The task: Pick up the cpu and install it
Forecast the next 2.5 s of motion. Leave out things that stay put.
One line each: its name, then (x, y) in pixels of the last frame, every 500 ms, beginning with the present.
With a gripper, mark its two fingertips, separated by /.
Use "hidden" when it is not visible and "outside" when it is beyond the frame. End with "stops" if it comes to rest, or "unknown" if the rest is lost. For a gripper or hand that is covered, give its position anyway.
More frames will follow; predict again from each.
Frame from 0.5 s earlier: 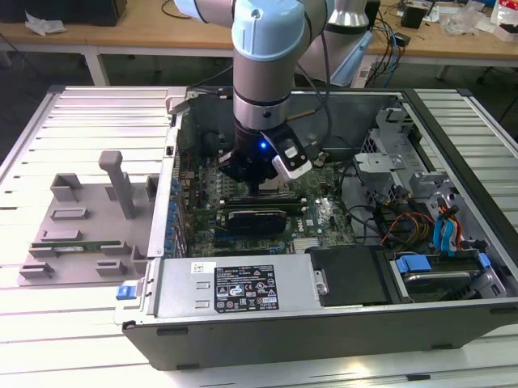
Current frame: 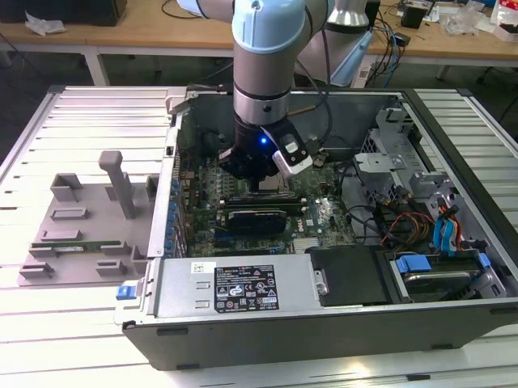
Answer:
gripper: (255, 198)/(254, 198) (255, 196)/(254, 196) (255, 194)/(254, 194) (255, 189)/(254, 189) (258, 187)/(258, 188) (266, 186)/(266, 187)

